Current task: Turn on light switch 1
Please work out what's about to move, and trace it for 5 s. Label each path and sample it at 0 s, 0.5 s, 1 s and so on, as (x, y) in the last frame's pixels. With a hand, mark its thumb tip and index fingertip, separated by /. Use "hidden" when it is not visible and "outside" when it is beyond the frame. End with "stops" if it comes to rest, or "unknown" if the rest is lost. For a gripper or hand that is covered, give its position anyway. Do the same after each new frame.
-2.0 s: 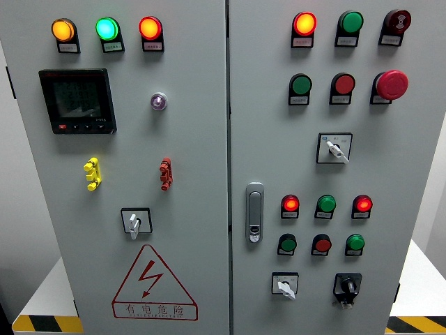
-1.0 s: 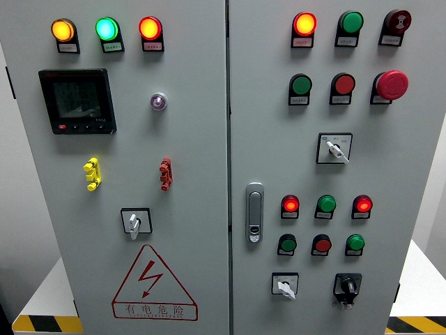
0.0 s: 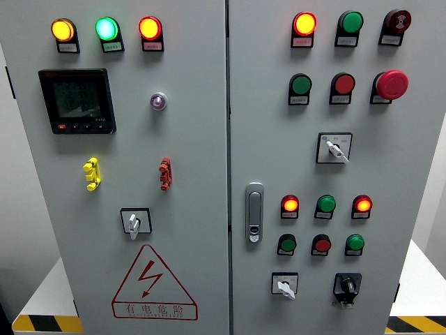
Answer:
left robot hand: outside outside outside outside (72, 312)/(87, 301) (86, 282)/(100, 276) (109, 255)/(116, 251) (121, 248)/(122, 245) (126, 243)/(124, 243) (131, 233)/(127, 235) (137, 228)/(129, 231)

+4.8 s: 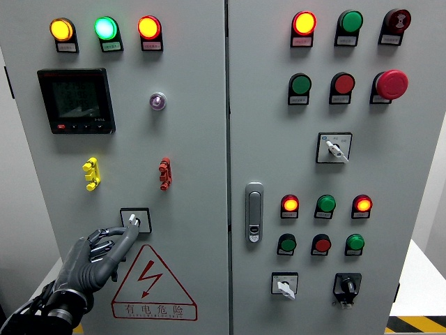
left robot hand: (135, 228)/(128, 230) (141, 228)/(130, 231) (141, 227)/(130, 232) (143, 225)/(130, 230) (141, 225)/(129, 233) (142, 224)/(129, 232) (142, 223)/(130, 232) (140, 223)/(130, 232) (138, 221)/(130, 232) stops

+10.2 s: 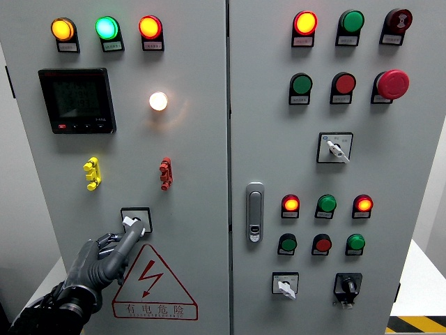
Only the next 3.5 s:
left robot hand: (139, 223)/(128, 237) (139, 233)/(135, 245) (140, 244)/(146, 253) outside outside outside outside outside

